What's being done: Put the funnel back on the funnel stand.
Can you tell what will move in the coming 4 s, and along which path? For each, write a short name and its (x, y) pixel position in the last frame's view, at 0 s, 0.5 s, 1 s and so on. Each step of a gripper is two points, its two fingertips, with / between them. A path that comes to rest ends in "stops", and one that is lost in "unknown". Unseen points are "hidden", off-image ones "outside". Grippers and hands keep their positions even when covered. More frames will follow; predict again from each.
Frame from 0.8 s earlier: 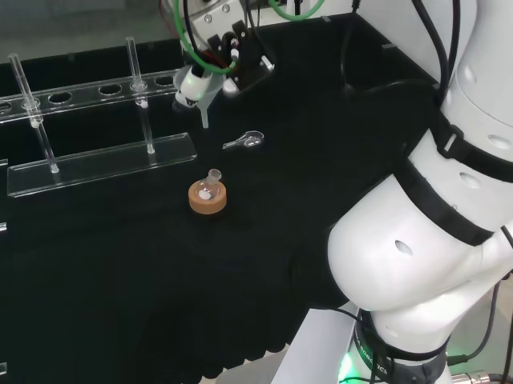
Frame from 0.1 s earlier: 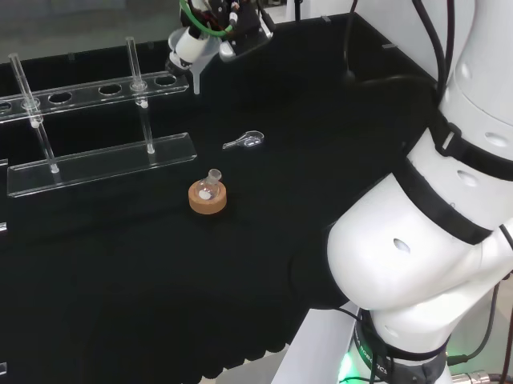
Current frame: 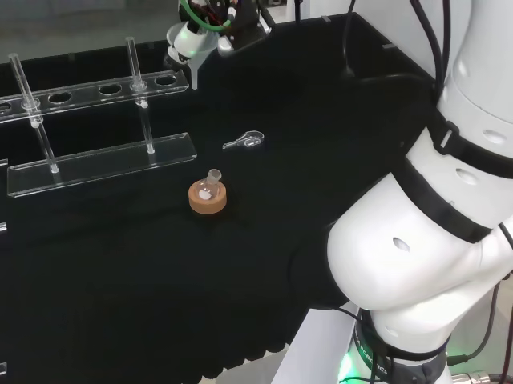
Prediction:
translucent plastic funnel: (192, 50) (186, 39) (176, 34) (168, 34) (165, 41) (164, 53) (163, 65) (165, 71) (166, 74)
robot gripper: (169, 64)/(176, 38) (163, 51)/(170, 27) (154, 45)/(161, 21) (148, 44)/(155, 21) (144, 50)/(152, 27) (143, 62)/(151, 39) (144, 74)/(151, 51) (144, 76)/(151, 40) (144, 76)/(150, 28)

